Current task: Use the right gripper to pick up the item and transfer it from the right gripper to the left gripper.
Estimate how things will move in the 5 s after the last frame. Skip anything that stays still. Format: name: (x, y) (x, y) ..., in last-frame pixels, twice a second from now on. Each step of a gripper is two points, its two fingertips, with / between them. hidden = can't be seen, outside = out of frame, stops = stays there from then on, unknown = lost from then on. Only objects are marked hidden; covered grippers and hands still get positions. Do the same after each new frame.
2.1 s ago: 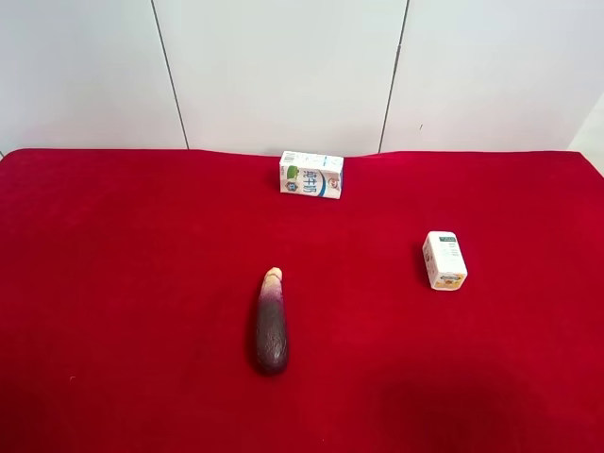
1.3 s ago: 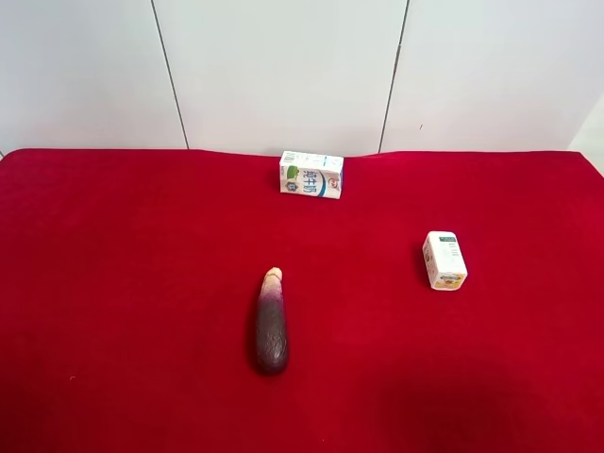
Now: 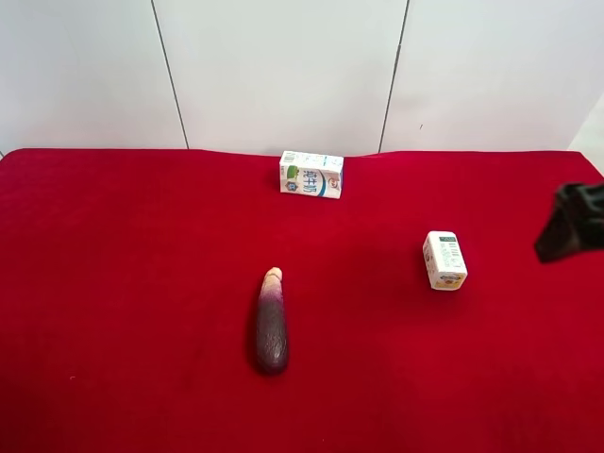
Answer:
small white juice carton: (444, 260) (444, 260) (444, 260) (445, 260) (447, 261) (451, 261) (457, 243) (434, 215) (381, 228) (321, 261) (276, 279)
right gripper: (540, 258)/(602, 248) (479, 250)/(562, 241) (440, 267)/(511, 258) (428, 280)/(489, 274) (431, 286)/(476, 282) (440, 284)/(470, 283) (445, 267)/(477, 266) (426, 247)/(460, 240) (381, 264)/(407, 249) (330, 296)/(344, 273) (289, 320)/(301, 292)

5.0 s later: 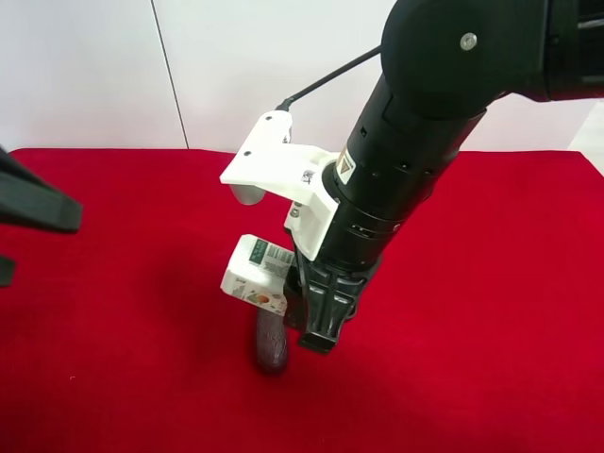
small white juice carton: (273, 280) (238, 274) (212, 257) (210, 251) (210, 251) (210, 251) (212, 249) (214, 246) (213, 247) (212, 252) (212, 252)
right gripper: (286, 322)/(298, 293) (254, 320)/(268, 291) (225, 305)/(243, 277) (218, 300)/(238, 273) (218, 300)/(238, 273) (218, 300)/(238, 273) (222, 305)/(248, 247) (236, 316)/(271, 204) (406, 347)/(432, 219) (576, 451)/(572, 301) outside
left gripper: (79, 217)/(12, 272) (121, 207)/(68, 272) (144, 192)/(101, 267) (214, 193)/(161, 261) (226, 197)/(182, 257) (215, 220)/(187, 258) (211, 227)/(189, 254) (212, 226)/(191, 253) (212, 227)/(191, 254) (210, 232)/(188, 260) (210, 232)/(188, 260)

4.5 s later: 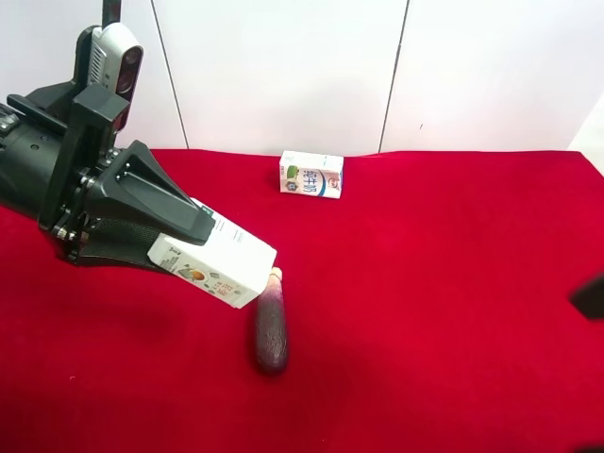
small white juice carton: (212, 252) (212, 252) (212, 252) (206, 246) (191, 232) (159, 223) (100, 232) (100, 258) (102, 264) (105, 269) (105, 269)
left gripper: (210, 232)/(188, 260) (210, 232)/(188, 260) (210, 232)/(188, 260) (204, 229)/(184, 252) (193, 223)/(176, 235) (164, 221)/(147, 223) (110, 236)/(86, 233) (113, 260)/(78, 253) (116, 254)/(59, 240) (115, 245)/(38, 226) (18, 199)/(5, 182)

